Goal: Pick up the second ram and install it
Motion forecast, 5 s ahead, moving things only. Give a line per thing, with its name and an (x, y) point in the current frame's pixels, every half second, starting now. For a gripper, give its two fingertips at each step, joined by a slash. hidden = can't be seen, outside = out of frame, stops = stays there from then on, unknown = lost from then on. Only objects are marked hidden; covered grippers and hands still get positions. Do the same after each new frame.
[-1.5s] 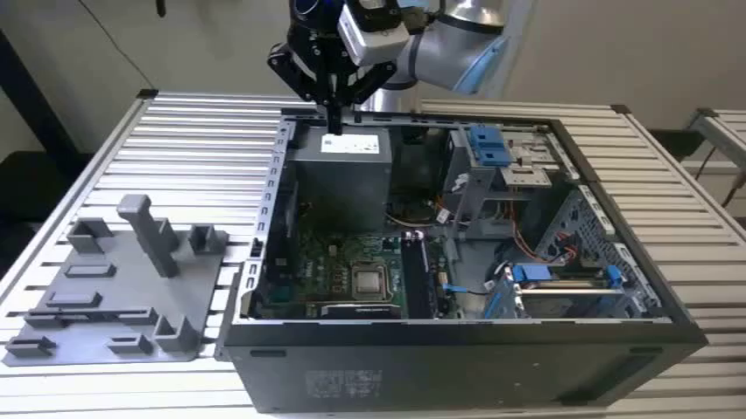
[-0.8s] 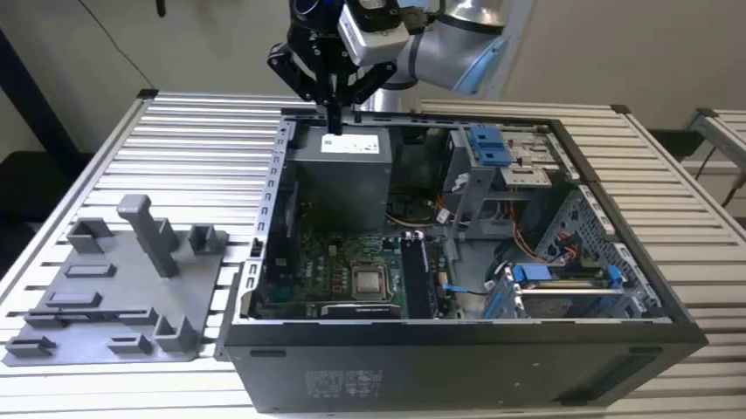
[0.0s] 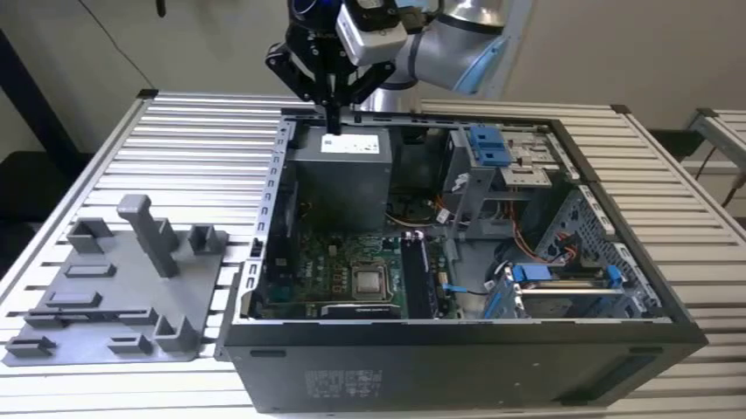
gripper: (333, 130)/(332, 130) (329, 130)/(329, 130) (324, 130)/(323, 130) (316, 130)/(316, 130) (308, 130)/(308, 130) (298, 130)/(298, 130) (291, 130)/(290, 130) (283, 130)/(282, 130) (272, 130)/(271, 130) (260, 130)/(260, 130) (250, 130)/(249, 130)

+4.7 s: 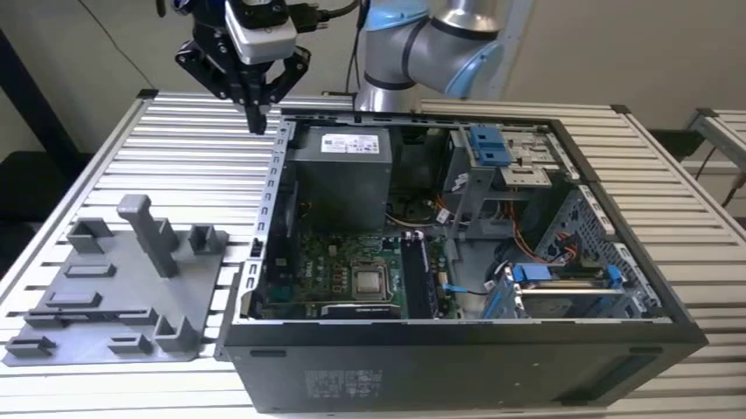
gripper: (256, 130)/(255, 130) (246, 130)/(246, 130) (235, 130)/(234, 130) (224, 130)/(223, 130) (211, 130)/(211, 130) (199, 130)/(198, 130) (187, 130)/(186, 130) (173, 130)/(172, 130) (158, 130)/(158, 130) (145, 130)/(144, 130) (132, 130)/(132, 130)

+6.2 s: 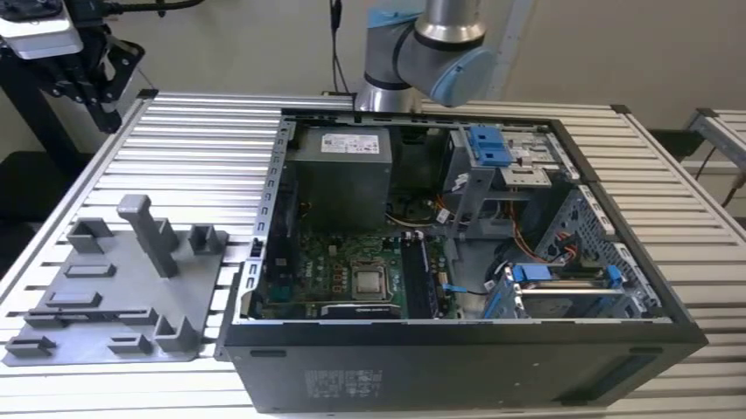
gripper: (108, 130)/(107, 130) (98, 131)/(97, 131) (87, 132)/(87, 132) (77, 133)/(76, 133) (67, 133)/(66, 133) (66, 134)/(66, 134) (63, 138)/(63, 138) (57, 147)/(57, 147) (51, 156)/(51, 156) (46, 165)/(46, 165) (41, 174)/(41, 174)

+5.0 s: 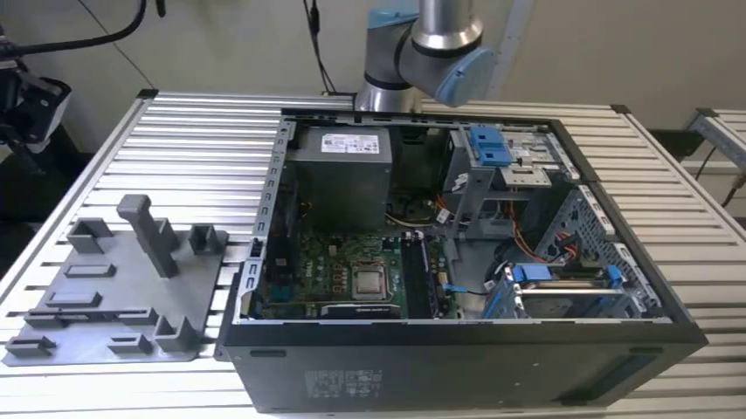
gripper: (41, 174)/(41, 174) (33, 183)/(32, 183) (24, 188)/(24, 188) (19, 193)/(18, 193) stops

